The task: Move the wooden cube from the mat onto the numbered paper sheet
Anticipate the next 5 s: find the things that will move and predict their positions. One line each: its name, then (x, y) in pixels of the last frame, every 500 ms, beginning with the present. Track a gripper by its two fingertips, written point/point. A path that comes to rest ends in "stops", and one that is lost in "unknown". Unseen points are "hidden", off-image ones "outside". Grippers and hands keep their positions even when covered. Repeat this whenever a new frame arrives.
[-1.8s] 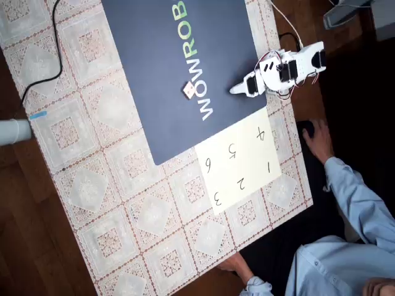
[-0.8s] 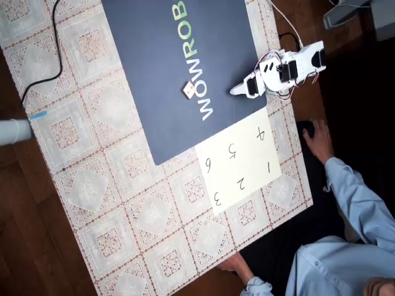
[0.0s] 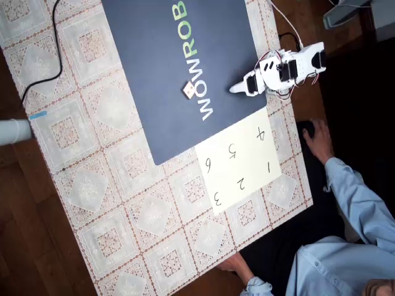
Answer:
gripper: (230, 90)/(230, 90) (229, 89)/(229, 89) (228, 86)/(228, 86) (211, 75)/(211, 75) (199, 74)/(186, 71) (199, 86)/(183, 88) (194, 87)/(179, 89) (194, 92)/(185, 95) (195, 93)/(184, 96) (194, 87)/(183, 89) (194, 89)/(188, 91)

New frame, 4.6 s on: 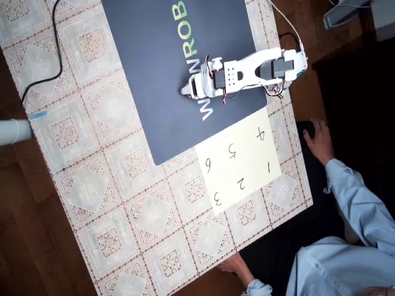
wooden cube: (189, 90) (193, 89) (200, 96) (226, 139) (246, 180) (246, 179) (245, 181) (245, 186) stops
gripper: (194, 88)/(185, 90) (194, 89)/(188, 91) (202, 94)/(198, 96) (229, 141)/(226, 145) (248, 179)/(247, 185) (247, 179)/(246, 186) (248, 178)/(246, 185) (248, 181)/(244, 194) (250, 182)/(247, 197) (234, 133)/(234, 133) (239, 98)/(239, 98)

